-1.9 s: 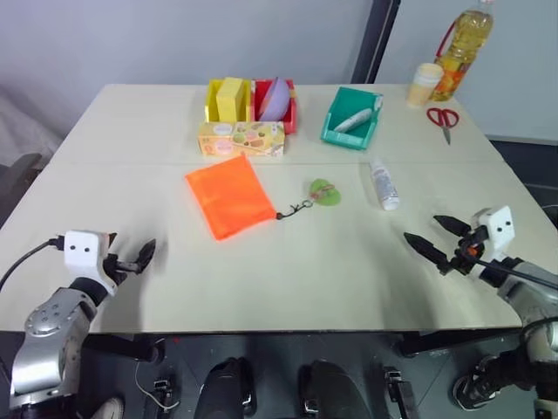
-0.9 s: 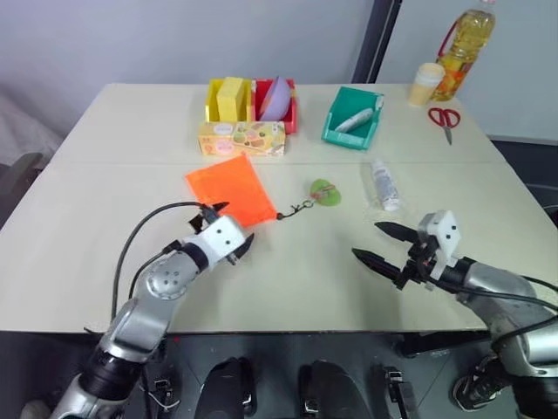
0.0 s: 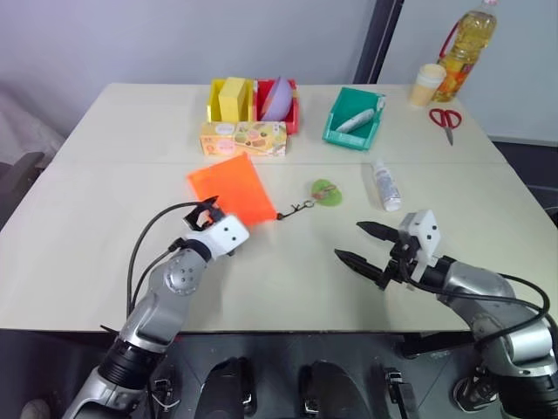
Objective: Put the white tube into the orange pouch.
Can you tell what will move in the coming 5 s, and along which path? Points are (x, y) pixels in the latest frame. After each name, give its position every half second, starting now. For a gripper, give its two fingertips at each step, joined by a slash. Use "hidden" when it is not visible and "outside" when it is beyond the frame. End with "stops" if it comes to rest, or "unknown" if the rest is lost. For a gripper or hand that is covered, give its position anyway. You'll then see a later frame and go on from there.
left gripper: (218, 196)/(237, 235) (208, 188)/(234, 224) (205, 192)/(238, 216) (201, 191)/(234, 216) (205, 193)/(236, 220) (215, 191)/(245, 219) (218, 190)/(245, 220) (219, 191)/(242, 224) (220, 192)/(239, 229) (228, 202)/(235, 215) (231, 200)/(234, 205)
right gripper: (334, 250)/(356, 223) (334, 250)/(356, 223) (333, 251)/(355, 225) (332, 253)/(353, 226) (332, 253)/(354, 227) (332, 254)/(354, 227) (332, 254)/(354, 227) (332, 255)/(353, 228) (331, 255)/(353, 229) (331, 252)/(354, 227) (352, 219)/(382, 204)

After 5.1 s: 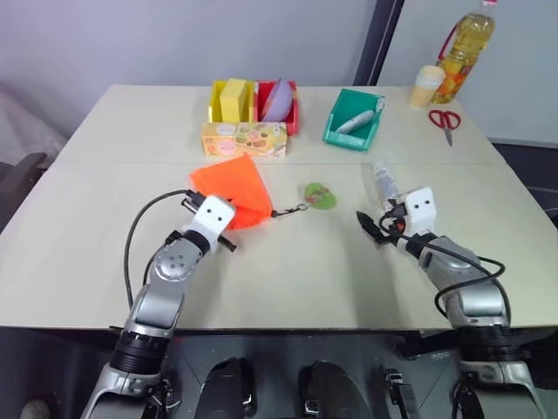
orange drawstring pouch: (231, 193) (230, 193) (230, 193) (231, 192) (235, 192) (240, 193) (247, 196) (245, 200) (243, 203) stops
white tube: (385, 185) (391, 185) (356, 200) (318, 216) (283, 224) (272, 213) (260, 209) (257, 208) (254, 208) stops
green keychain tag: (319, 196) (319, 196) (319, 196) (319, 196) (319, 196) (319, 196) (319, 196) (318, 196) (316, 196) (325, 191) (336, 185)
left gripper: (231, 199)/(234, 203) (234, 196)/(236, 200) (236, 195)/(239, 198) (238, 192)/(242, 196) (240, 192)/(246, 197) (251, 198)/(256, 201) (265, 211)/(272, 216) (259, 212)/(268, 220) (254, 213)/(263, 224) (241, 205)/(258, 224) (238, 199)/(257, 218)
right gripper: (357, 211)/(389, 199) (378, 199)/(398, 193) (357, 213)/(372, 205) (327, 232)/(341, 221) (294, 240)/(307, 227) (279, 226)/(291, 216) (270, 223)/(283, 211) (275, 233)/(292, 213) (280, 243)/(302, 214) (308, 224)/(326, 204) (331, 208)/(343, 195)

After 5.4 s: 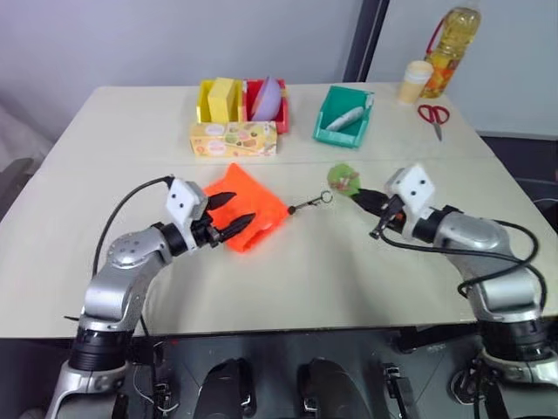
green keychain tag: (344, 180) (367, 159) (368, 150) (363, 146) (360, 143) (366, 143) (371, 145) (370, 148) (365, 151) (364, 151) (359, 153)
left gripper: (236, 194)/(255, 214) (252, 181)/(272, 204) (280, 170)/(296, 197) (289, 164)/(305, 196) (292, 166)/(309, 198) (294, 171)/(314, 202) (295, 176)/(318, 205) (304, 176)/(321, 202) (310, 186)/(315, 193) (299, 175)/(315, 196) (284, 162)/(303, 175)
right gripper: (350, 196)/(357, 189) (374, 175)/(380, 168) (374, 168)/(382, 161) (367, 164)/(376, 157) (362, 161)/(371, 156) (368, 161)/(377, 156) (374, 163)/(383, 159) (373, 165)/(381, 161) (368, 168)/(376, 164) (366, 168)/(374, 165) (360, 170)/(369, 167)

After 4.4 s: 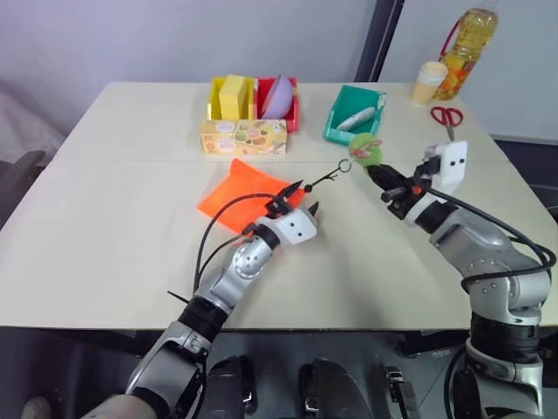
green keychain tag: (365, 150) (360, 153) (356, 153) (353, 154) (352, 155) (350, 155) (354, 152) (354, 150) (350, 150) stops
left gripper: (303, 180)/(318, 202) (282, 158)/(302, 173) (291, 176)/(306, 186) (298, 184)/(310, 193) (303, 188)/(311, 193) (306, 186)/(308, 189) (300, 188)/(308, 208) (310, 182)/(321, 206) (301, 172)/(316, 194) (302, 175)/(314, 192) (303, 177)/(312, 190)
right gripper: (367, 168)/(375, 164) (361, 170)/(370, 167) (357, 171)/(366, 168) (355, 172)/(364, 168) (354, 173)/(363, 168) (352, 173)/(361, 169) (355, 170)/(363, 166) (354, 168)/(363, 166) (351, 169)/(360, 166) stops

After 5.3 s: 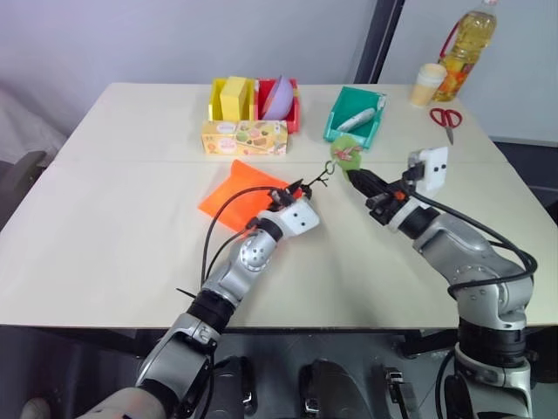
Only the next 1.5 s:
orange drawstring pouch: (248, 202) (247, 201) (241, 199) (237, 204)
green keychain tag: (346, 154) (350, 154) (369, 153) (371, 155)
left gripper: (303, 179)/(311, 189) (302, 184)/(307, 190) (281, 206)/(285, 212) (259, 222)/(262, 228)
right gripper: (347, 172)/(356, 168) (352, 172)/(361, 168) (373, 167)/(381, 163) (378, 167)/(385, 163)

